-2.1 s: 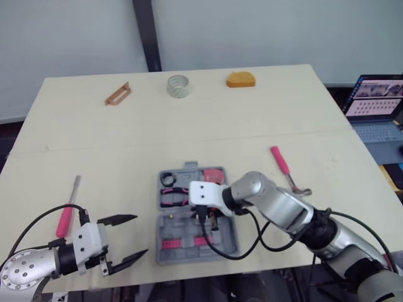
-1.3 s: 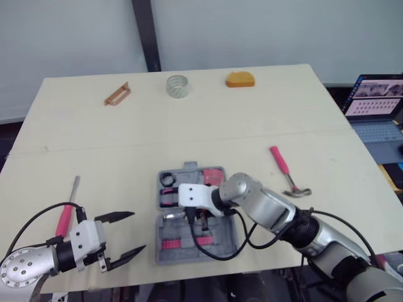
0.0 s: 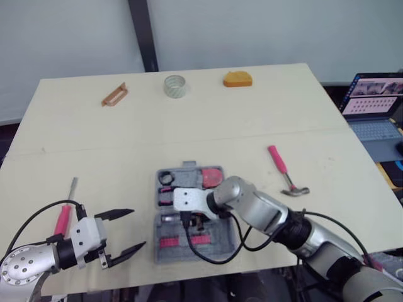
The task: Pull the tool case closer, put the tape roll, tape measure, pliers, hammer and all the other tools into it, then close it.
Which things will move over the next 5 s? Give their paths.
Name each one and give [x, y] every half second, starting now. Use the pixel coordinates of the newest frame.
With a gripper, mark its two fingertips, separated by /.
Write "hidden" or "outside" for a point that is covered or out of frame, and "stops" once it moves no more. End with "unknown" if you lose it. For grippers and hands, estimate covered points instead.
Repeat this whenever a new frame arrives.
gray tool case: [194, 214] [189, 206] stops
clear tester screwdriver: [185, 217] [182, 209] stops
left gripper: [135, 210]/[147, 242] [135, 210]/[147, 242] [136, 206]/[148, 237] [136, 204]/[148, 235] [135, 203]/[147, 234] [134, 203]/[146, 232] [136, 204]/[148, 233] stops
right gripper: [181, 214]/[181, 221] [183, 203]/[183, 230] [179, 202]/[180, 211] [181, 205]/[181, 211] [182, 207]/[182, 211] [183, 207]/[183, 212] [183, 206]/[183, 211] [183, 205]/[183, 209] [183, 203]/[183, 207] [183, 205]/[183, 209] [181, 208]/[181, 212]

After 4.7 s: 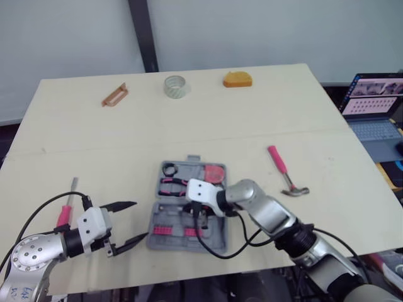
pink-handled hammer: [285, 173] [285, 173] [285, 173] [284, 173] [284, 173] [285, 174] [287, 174] [286, 173] [291, 175] stops
pink-handled screwdriver: [66, 210] [66, 210] [66, 211] [65, 211] [65, 211] [65, 211] [67, 210] [67, 210] [72, 207] [77, 203] [75, 204]
left gripper: [137, 203]/[149, 232] [138, 201]/[150, 231] [139, 201]/[151, 231] [139, 201]/[151, 231] [140, 201]/[152, 231] [141, 201]/[153, 230] [132, 198]/[145, 223] [71, 205]/[94, 222] [27, 215]/[56, 226] [33, 211]/[62, 222] [36, 207]/[64, 218]
right gripper: [183, 207]/[183, 211] [180, 208]/[180, 212] [181, 207]/[181, 211] [183, 207]/[183, 210] [184, 206]/[184, 209] [184, 206]/[184, 210] [211, 186]/[209, 194] [294, 189]/[282, 205] [331, 189]/[312, 199] stops

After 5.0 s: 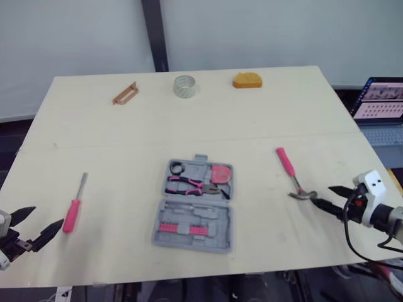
left gripper: [36, 207]/[64, 218] [43, 204]/[70, 217] [44, 203]/[70, 216] [46, 203]/[72, 216] [47, 203]/[73, 216] [37, 207]/[65, 218] [12, 224]/[45, 228] [63, 205]/[89, 217] [160, 172]/[172, 200] [188, 169]/[199, 200] [193, 167]/[203, 199]
right gripper: [328, 187]/[310, 199] [325, 187]/[307, 199] [324, 187]/[306, 198] [323, 187]/[306, 199] [323, 188]/[305, 200] [328, 191]/[310, 201] [340, 192]/[321, 200] [338, 186]/[318, 193] [310, 181]/[293, 187] [308, 182]/[295, 186] [306, 184]/[295, 188]

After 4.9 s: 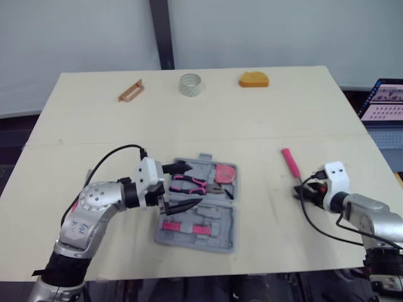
pink-handled hammer: [298, 177] [296, 178] [275, 179] [233, 190] [207, 207] [204, 211] [200, 213] [196, 218] stops
left gripper: [193, 167]/[203, 199] [192, 167]/[203, 198] [172, 179]/[184, 209] [139, 206]/[154, 235] [132, 222]/[149, 252] [132, 221]/[149, 251] [132, 221]/[149, 250] stops
right gripper: [306, 184]/[294, 187] [304, 184]/[296, 188] [284, 183]/[279, 188] [244, 189]/[241, 195] [220, 205]/[219, 212] [214, 209]/[213, 215] [208, 211]/[207, 217] [205, 216]/[203, 221] [205, 214]/[203, 220] [203, 214]/[201, 221] [201, 213]/[200, 221]

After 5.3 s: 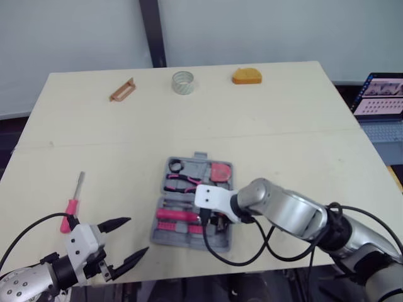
left gripper: [131, 218]/[149, 247] [132, 216]/[150, 244] [132, 214]/[150, 241] [133, 212]/[150, 240] [133, 211]/[150, 239] [132, 211]/[150, 238] [133, 209]/[150, 237] [134, 208]/[151, 235] [112, 210]/[132, 232] [56, 218]/[81, 229] [0, 225]/[31, 226]
right gripper: [201, 211]/[200, 221] [191, 206]/[190, 212] [186, 209]/[185, 213] [186, 212]/[185, 216] [187, 213]/[187, 217] [188, 214]/[187, 218] [191, 213]/[190, 217] [196, 210]/[195, 214] [221, 206]/[217, 211] [278, 199]/[266, 208] [334, 193]/[315, 204]

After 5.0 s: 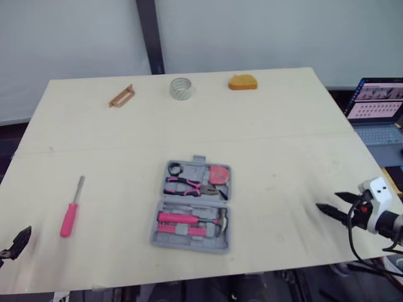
pink-handled screwdriver: [72, 208] [72, 208] [71, 208] [71, 207] [72, 207] [73, 208] [124, 200] [148, 211] [169, 223] [173, 229] [177, 231]
left gripper: [0, 225]/[31, 226] [20, 217]/[51, 220] [54, 209]/[82, 213] [60, 210]/[85, 212] [65, 209]/[82, 210] [69, 208]/[80, 208] [119, 198]/[126, 205] [144, 207]/[147, 217] [164, 218]/[165, 229] [171, 224]/[171, 236] [175, 226]/[176, 238]
right gripper: [334, 193]/[315, 204] [305, 181]/[291, 197] [245, 166]/[238, 192] [218, 159]/[214, 189] [217, 157]/[213, 187] [217, 155]/[213, 184] [234, 168]/[232, 198] [240, 181]/[242, 214] [243, 189]/[245, 222] [244, 194]/[247, 228] [245, 197]/[247, 231]

